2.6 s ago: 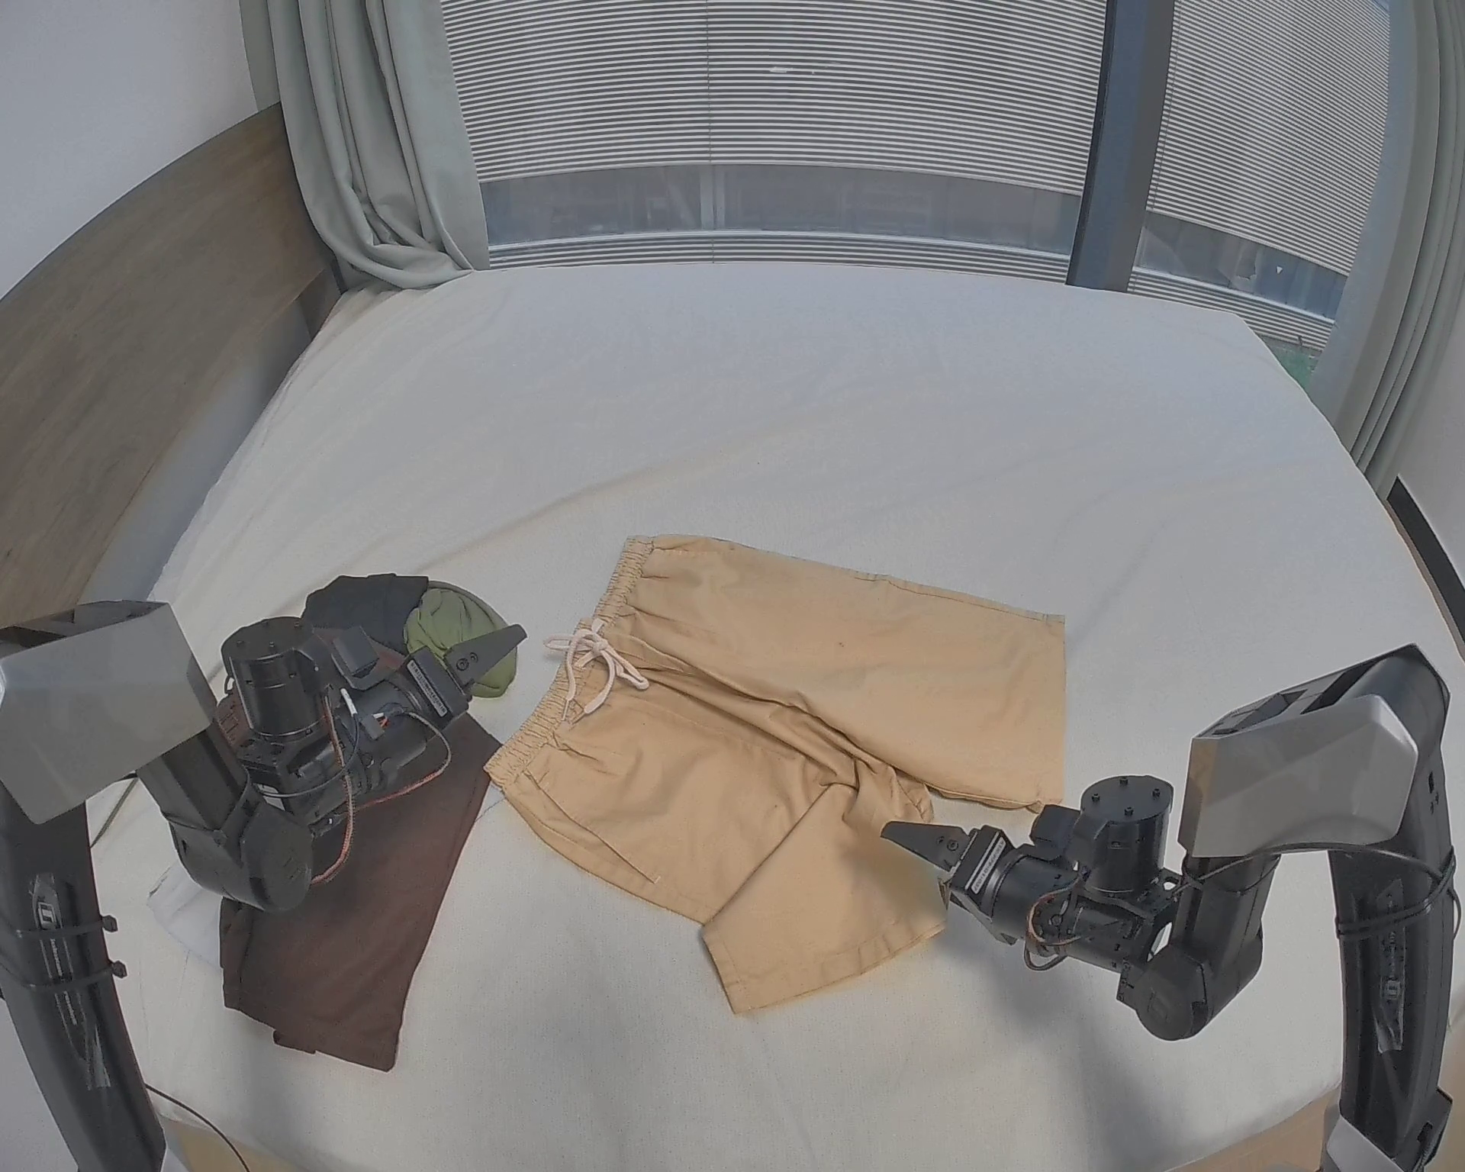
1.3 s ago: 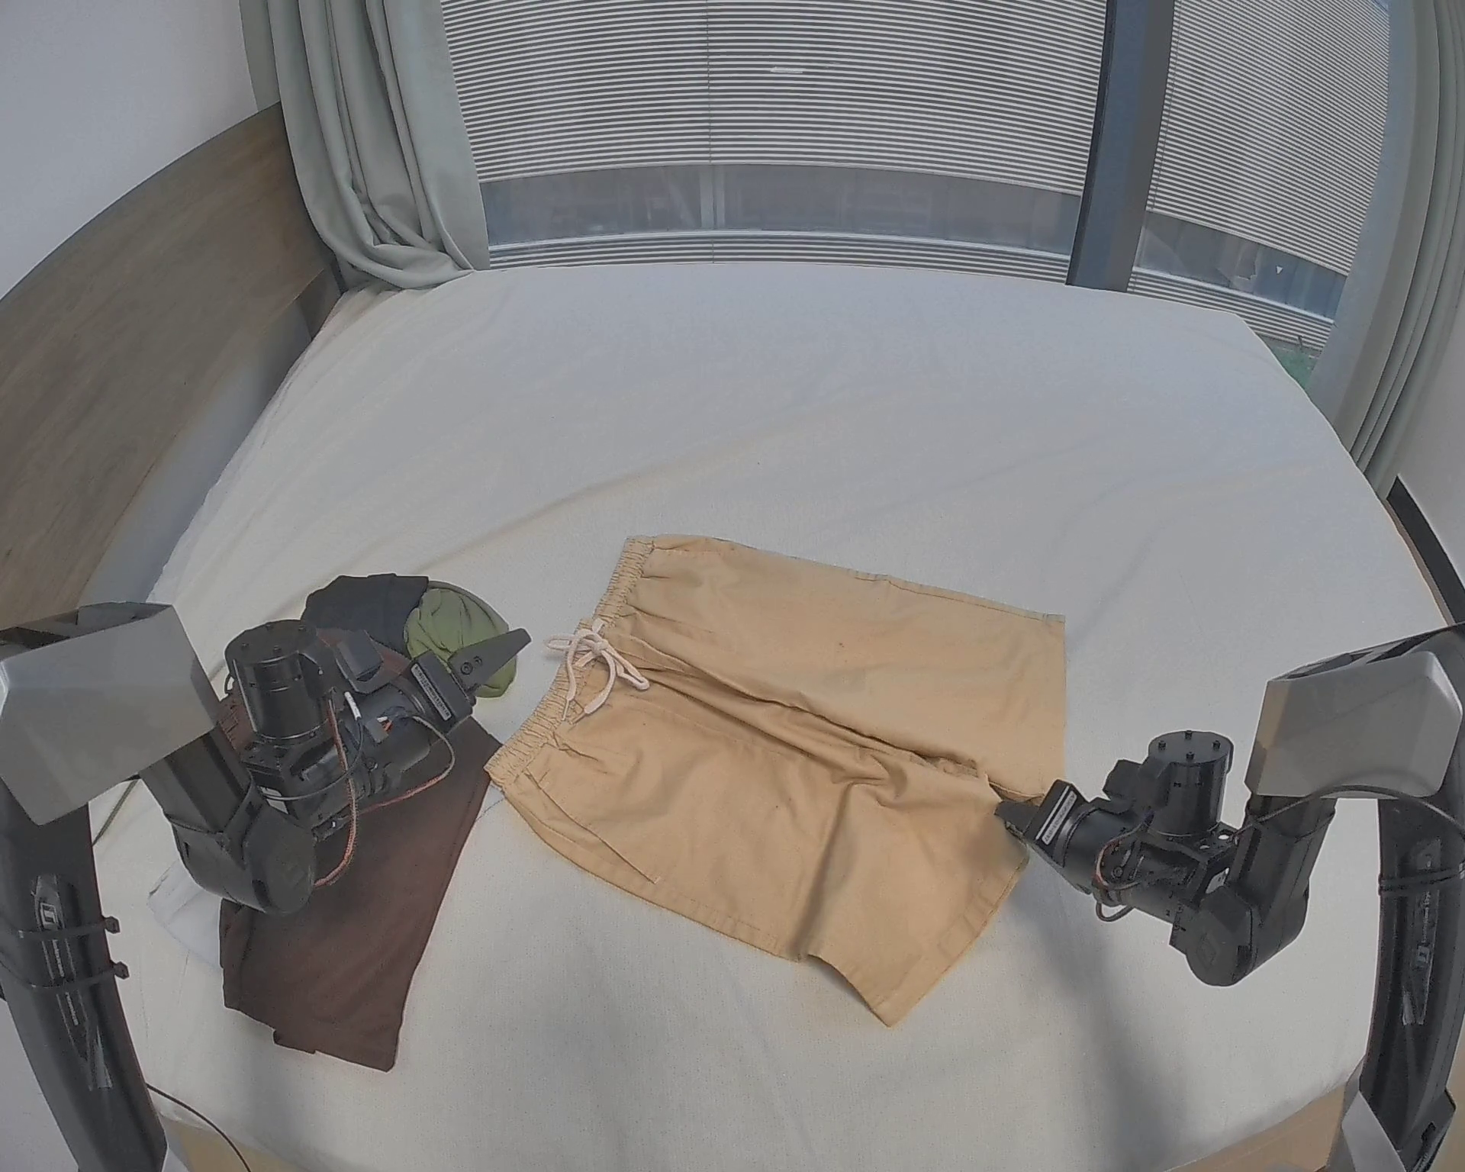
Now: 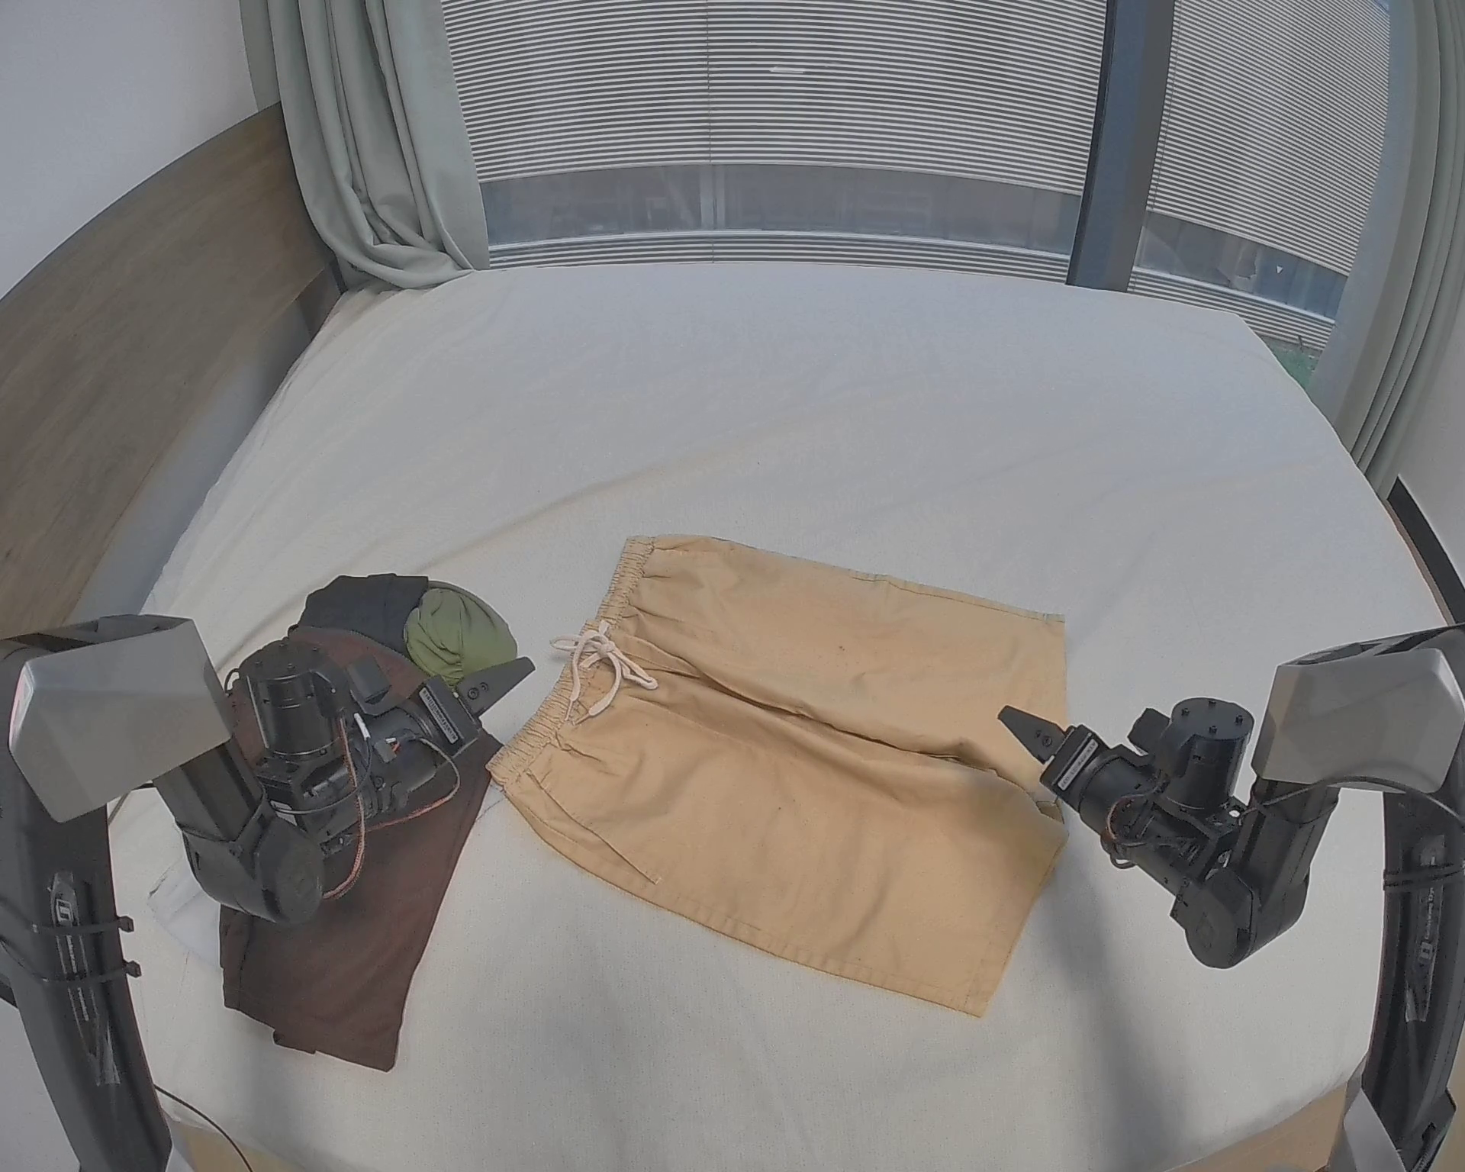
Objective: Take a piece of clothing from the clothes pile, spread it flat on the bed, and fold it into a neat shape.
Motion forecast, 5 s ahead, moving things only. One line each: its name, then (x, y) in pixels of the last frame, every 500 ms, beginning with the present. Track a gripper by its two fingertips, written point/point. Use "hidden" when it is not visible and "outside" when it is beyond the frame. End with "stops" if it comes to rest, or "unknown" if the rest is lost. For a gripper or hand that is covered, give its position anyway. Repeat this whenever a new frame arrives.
robot's left gripper: (474, 713)/(528, 666) (460, 757)/(519, 713) (479, 774)/(540, 734) (500, 769)/(562, 732) (529, 755)/(534, 752) (528, 755)/(533, 752) (528, 759)/(533, 756) (528, 758)/(533, 755) (529, 759)/(534, 756) (529, 762)/(534, 759) (525, 796)/(530, 793)
robot's right gripper: (1006, 706)/(1060, 755) (962, 688)/(1011, 740) (960, 683)/(1010, 733) (962, 678)/(1012, 728) (956, 727)/(1020, 757) (957, 887)/(1033, 894) (952, 954)/(1030, 959) (923, 976)/(999, 991) (906, 969)/(980, 989) (950, 978)/(954, 979) (981, 1000)/(986, 1001)

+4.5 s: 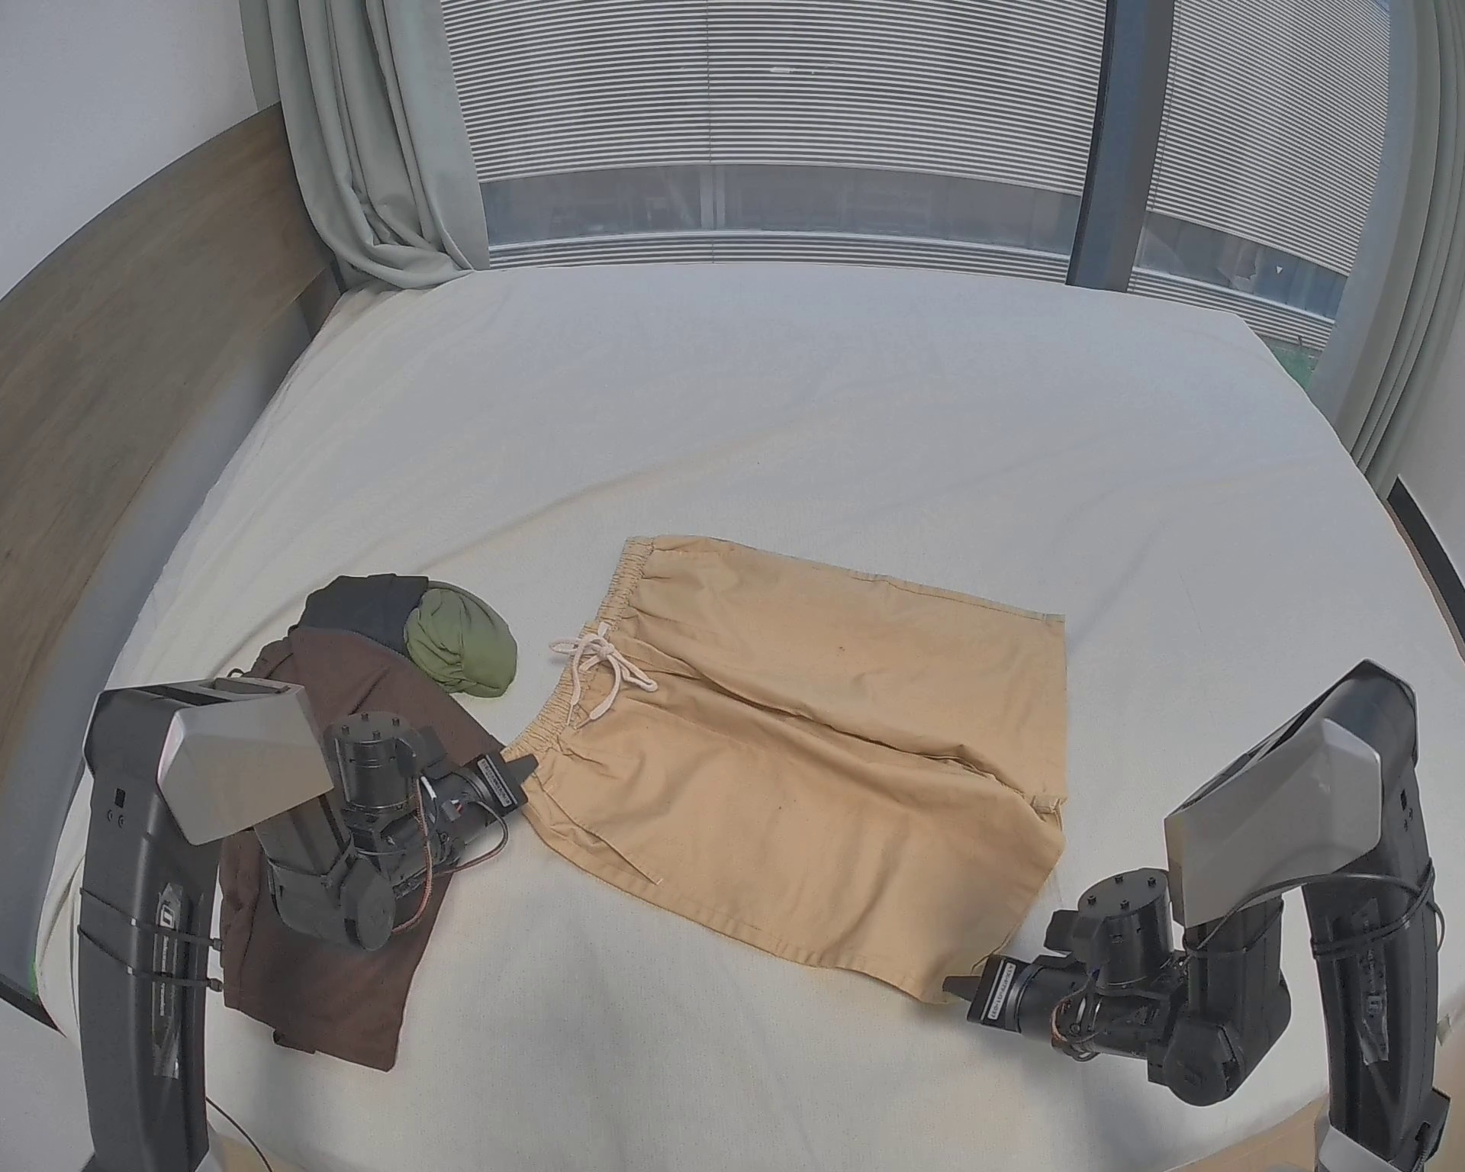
tan drawstring shorts: (808, 758) (808, 777) (801, 801) (794, 823) (794, 829) (792, 833) (790, 812) (789, 791) (788, 771) (791, 760) (794, 747)
robot's left gripper: (529, 762)/(534, 759) (525, 796)/(530, 793) (489, 880)/(494, 879) (487, 886)/(492, 886) (493, 909)/(498, 908) (486, 946)/(492, 945) (494, 911)/(500, 910) (499, 856)/(505, 854) (495, 816)/(500, 813) (503, 784)/(507, 780) (515, 740)/(520, 736)
robot's right gripper: (950, 978)/(954, 979) (981, 1000)/(986, 1001) (1014, 1016)/(1019, 1017) (1027, 1021)/(1031, 1022) (1033, 1019)/(1038, 1020) (1037, 1034)/(1042, 1034) (1045, 975)/(1049, 975) (1064, 923)/(1069, 924) (1078, 856)/(1082, 857) (1091, 820)/(1094, 821) (1103, 781)/(1107, 783)

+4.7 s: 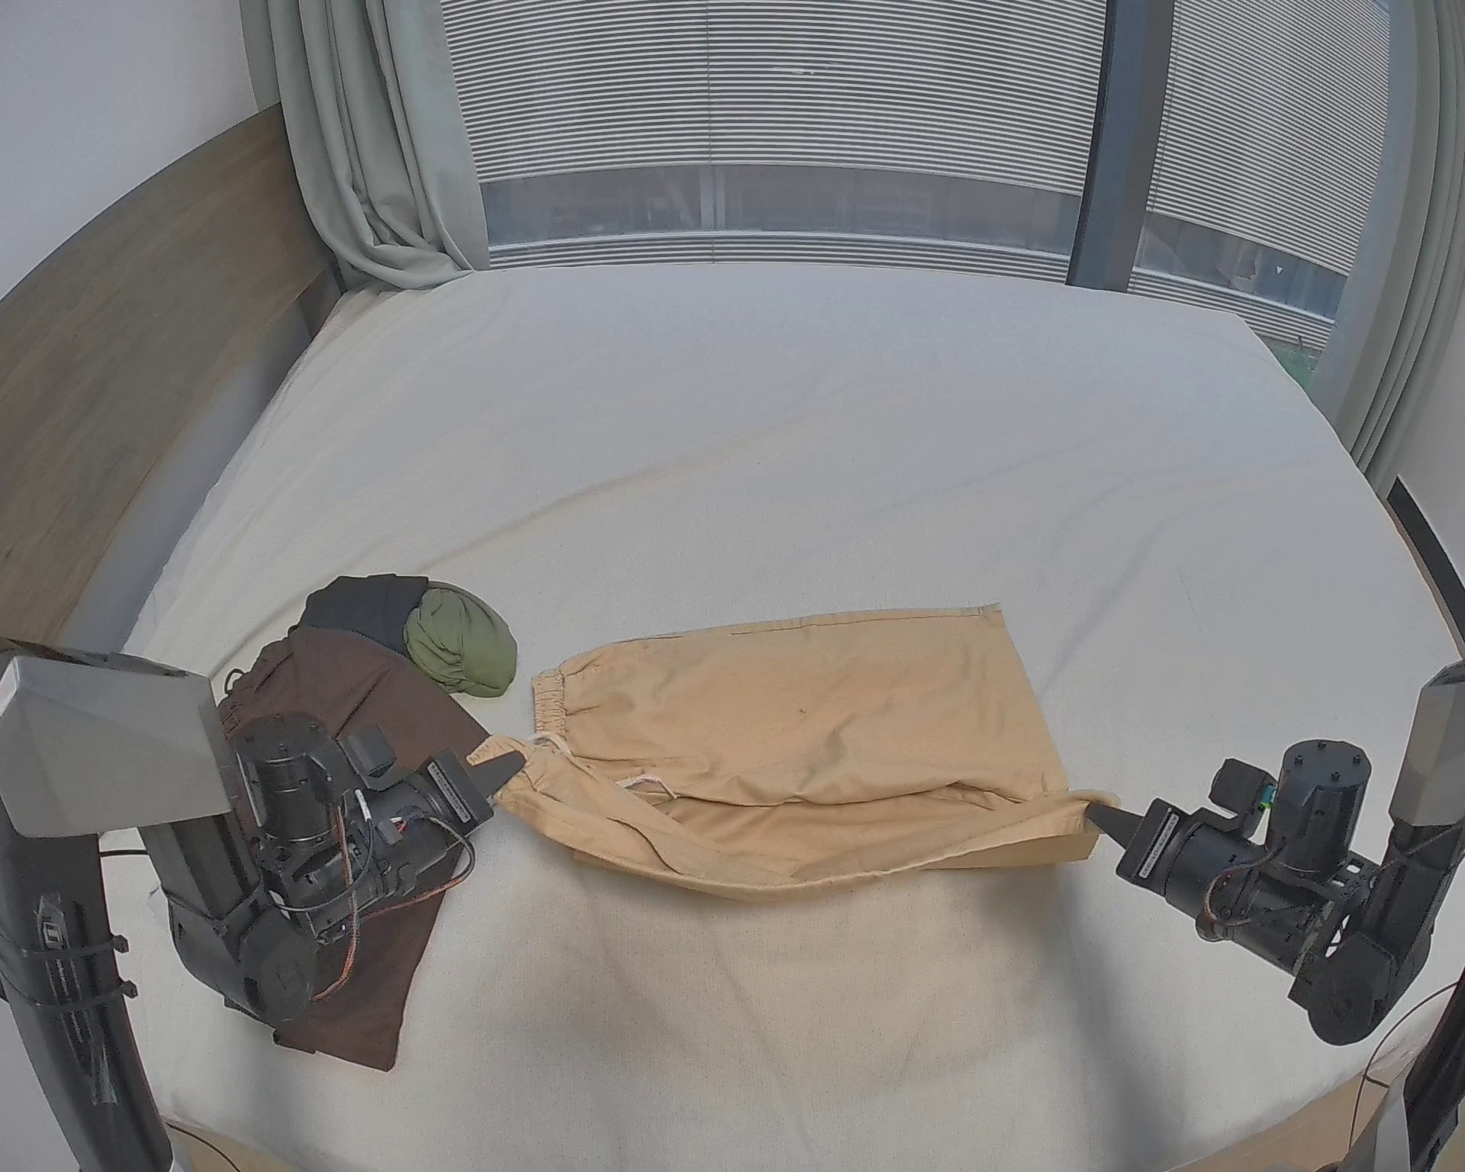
tan drawstring shorts: (792, 755) (796, 742) (800, 729) (804, 721) (808, 718) stops
robot's left gripper: (514, 758)/(519, 754) (511, 731)/(516, 727) (510, 723)/(515, 719) (508, 711)/(512, 707) (506, 697)/(511, 692) (516, 675)/(520, 671) (520, 666)/(525, 662) (531, 655)/(535, 651) (537, 659)/(541, 655) (537, 655)/(541, 651) (519, 672)/(559, 631)
robot's right gripper: (1096, 803)/(1100, 804) (1108, 774)/(1111, 776) (1120, 768)/(1123, 770) (1123, 682)/(1127, 685) (1116, 653)/(1120, 656) (1108, 625)/(1111, 628) (1080, 608)/(1084, 611) (1064, 584)/(1068, 587) (1052, 583)/(1055, 586) (1038, 582)/(1041, 584) (1025, 572)/(1037, 582)

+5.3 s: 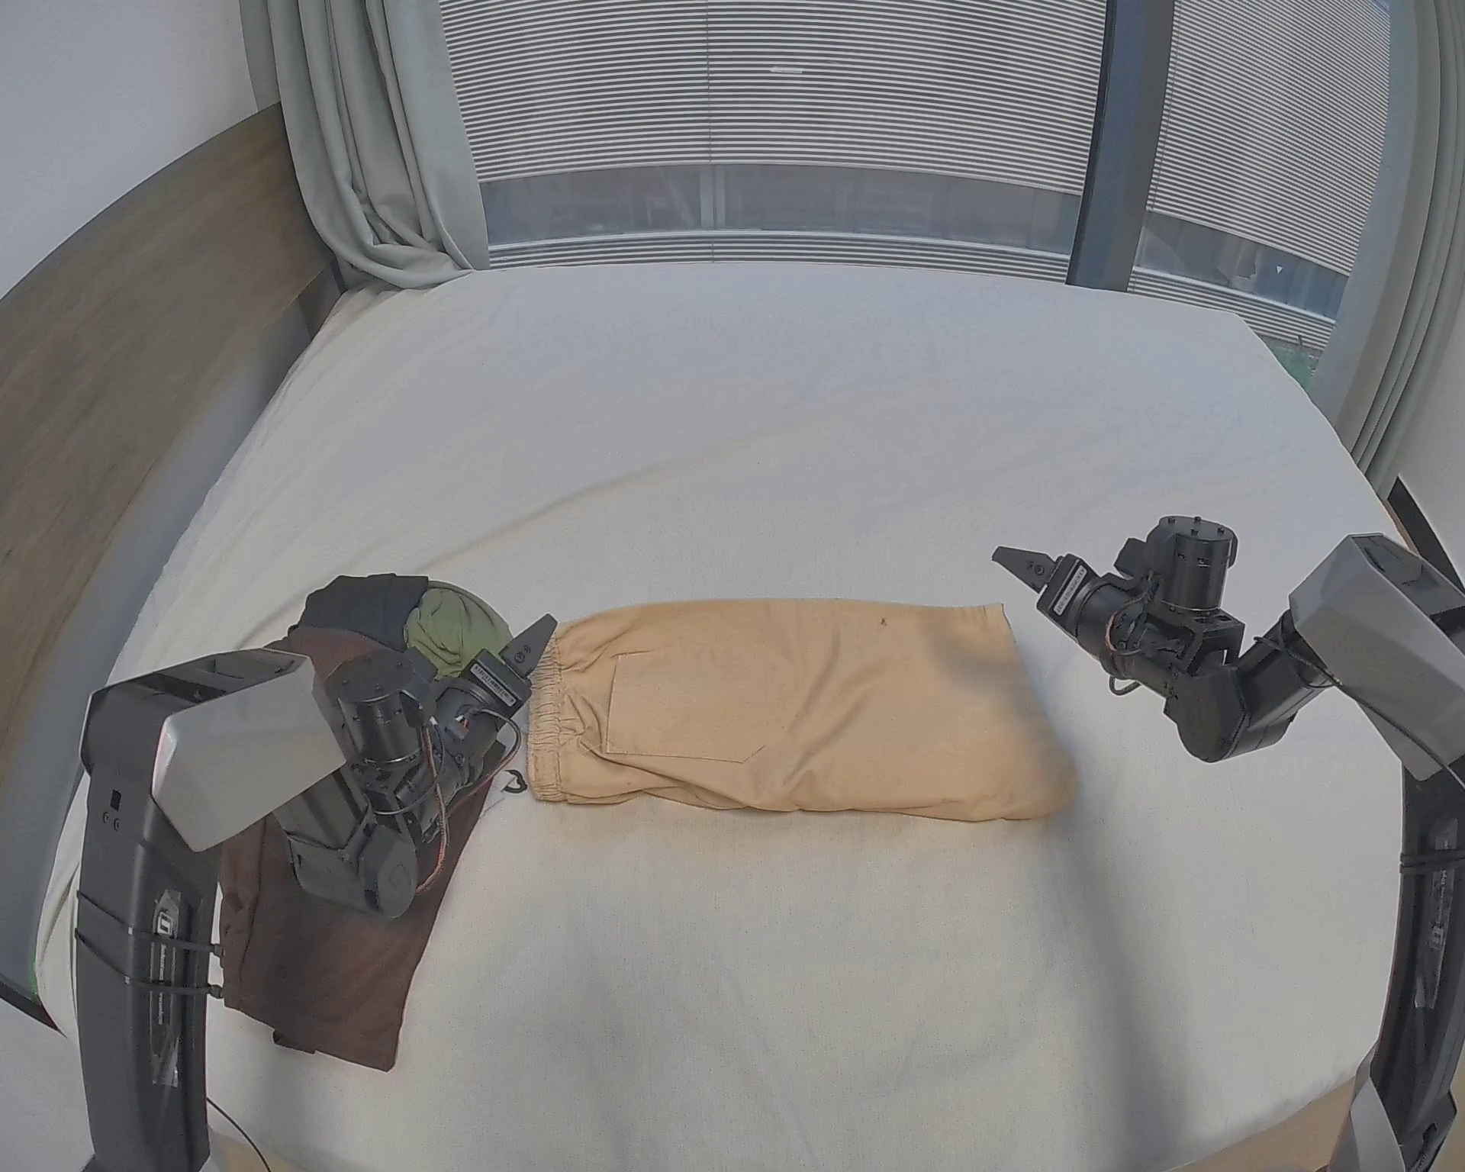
robot's left gripper: (498, 674)/(549, 621) (493, 678)/(545, 622) (485, 731)/(549, 680) (452, 755)/(529, 717) (461, 742)/(534, 700) (462, 746)/(534, 704) stops
robot's right gripper: (1001, 554)/(1057, 602) (1017, 609)/(1075, 658) (1006, 687)/(1066, 730) (1004, 740)/(1066, 780) (984, 771)/(1047, 809) (966, 781)/(1026, 824) (939, 767)/(997, 811) (901, 741)/(956, 786) (899, 746)/(953, 792) (906, 753)/(950, 790) (933, 767)/(938, 771)

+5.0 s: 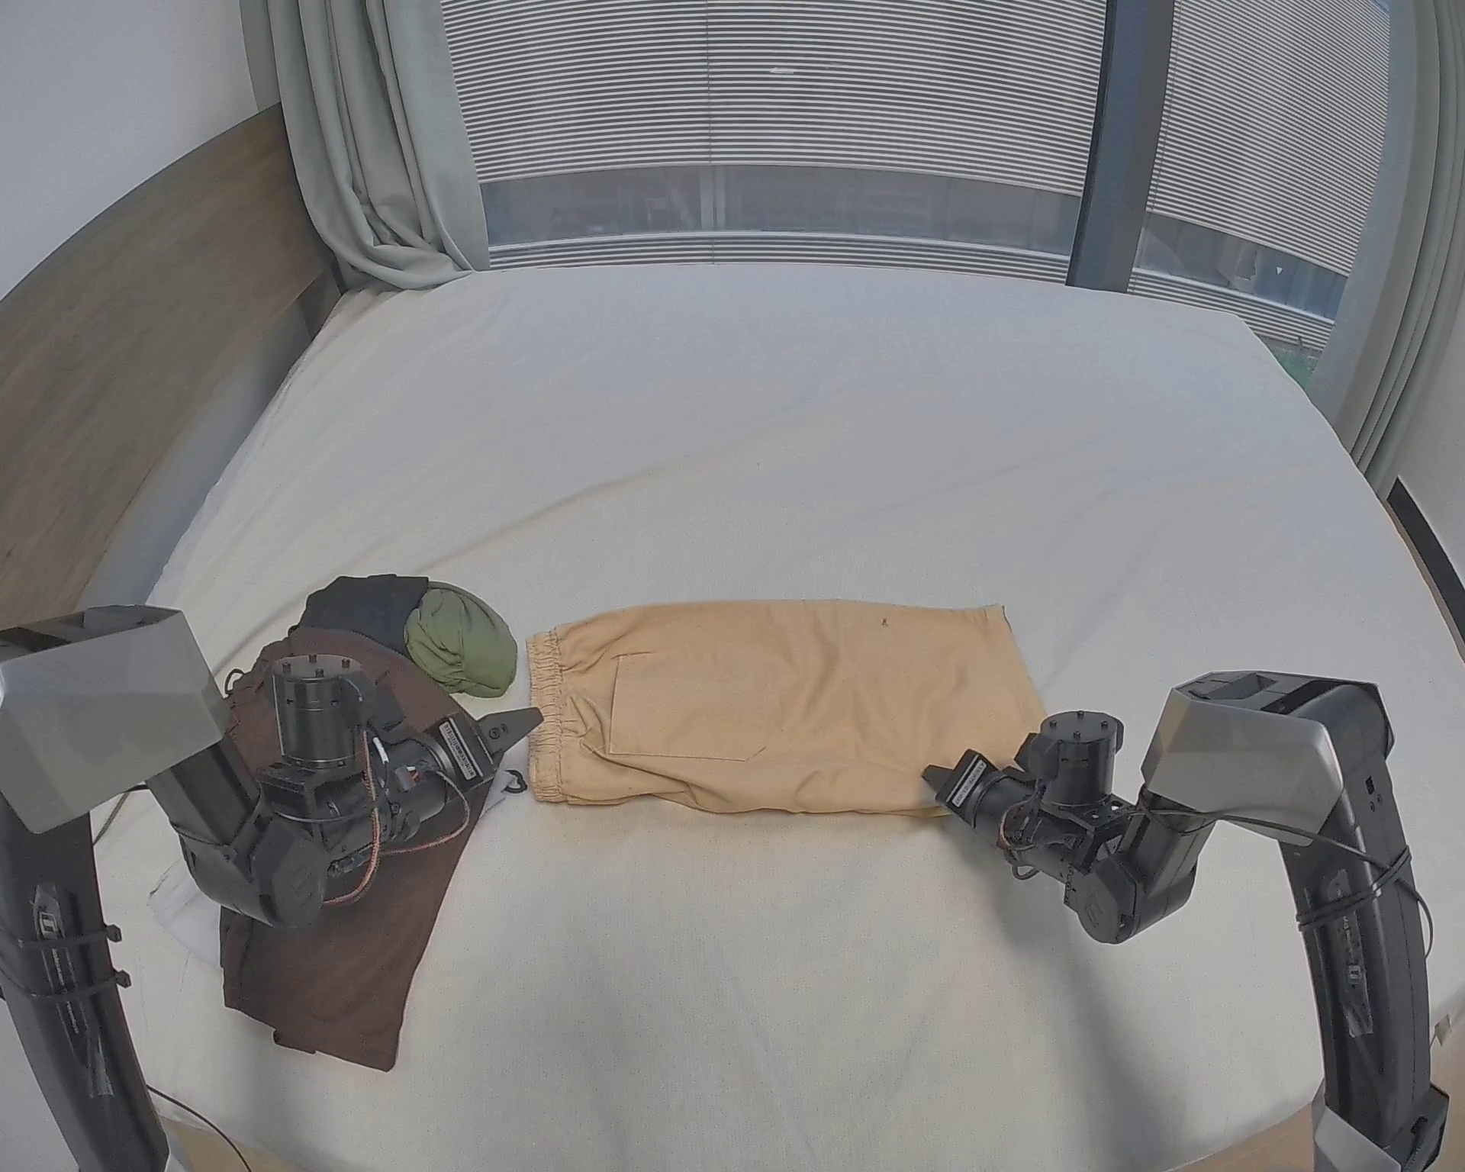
tan drawstring shorts: (799, 710) (825, 745) (851, 780) (873, 810) stops
robot's left gripper: (465, 756)/(537, 714) (465, 760)/(535, 716) (475, 762)/(542, 712) (485, 756)/(553, 708) (492, 742)/(558, 696) (513, 755)/(577, 710) (540, 790)/(608, 749) (570, 826)/(637, 782) (588, 847)/(658, 803) (618, 836)/(685, 787) (622, 814)/(686, 762)
robot's right gripper: (933, 767)/(938, 771) (969, 809)/(975, 812) (1012, 867)/(1019, 869) (1035, 885)/(1042, 887) (1006, 920)/(1084, 936) (979, 940)/(1063, 943) (950, 843)/(1025, 859) (961, 815)/(1032, 838) stops

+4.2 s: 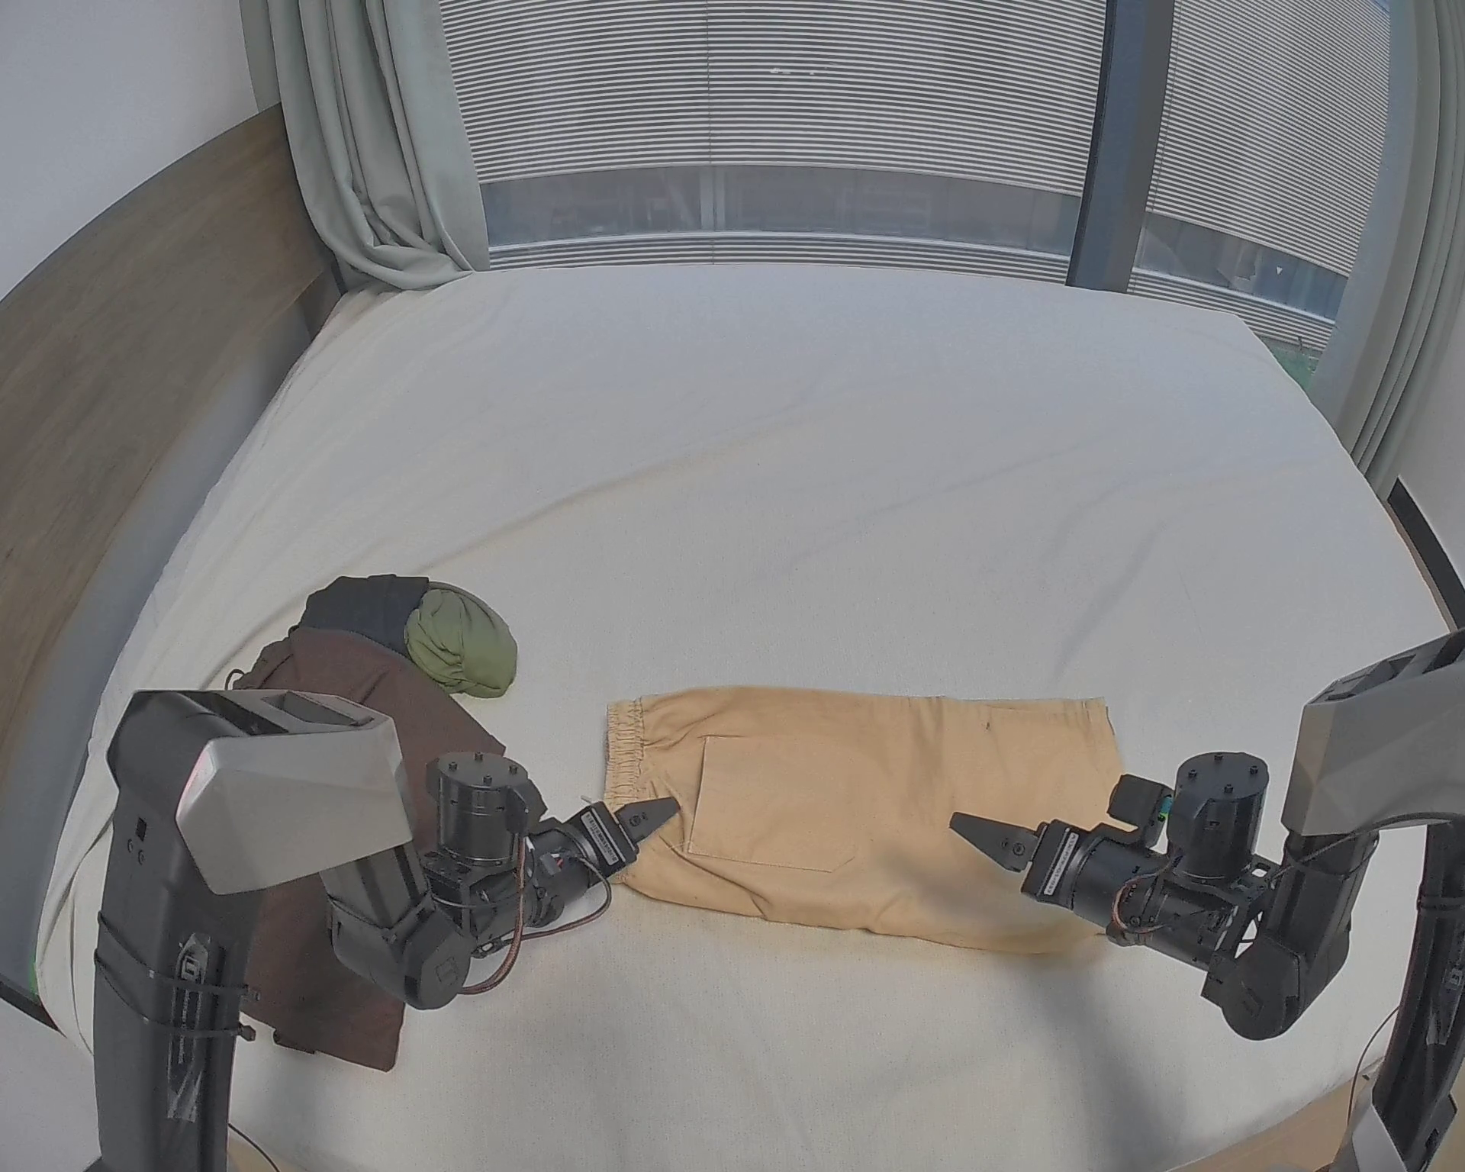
tan drawstring shorts: (877, 817) (874, 816) (872, 814) (870, 813) (842, 815) (782, 816) (721, 817) (696, 817) (723, 822) (746, 819) (769, 817)
robot's left gripper: (605, 848)/(675, 803) (621, 819)/(685, 767) (633, 812)/(677, 777) (626, 791)/(634, 784) (590, 788)/(598, 781) (526, 781)/(534, 773) (457, 779)/(464, 771) (444, 783)/(451, 775) (521, 765)/(529, 758) (572, 755)/(582, 748) (630, 748)/(639, 742)
robot's right gripper: (959, 813)/(1030, 836) (958, 813)/(1028, 836) (956, 813)/(1026, 836) (956, 815)/(1027, 837) (953, 825)/(1024, 848) (945, 833)/(1017, 853) (930, 844)/(1004, 862) (922, 851)/(997, 867) (916, 854)/(991, 869) (916, 853)/(992, 868) (921, 841)/(996, 858)

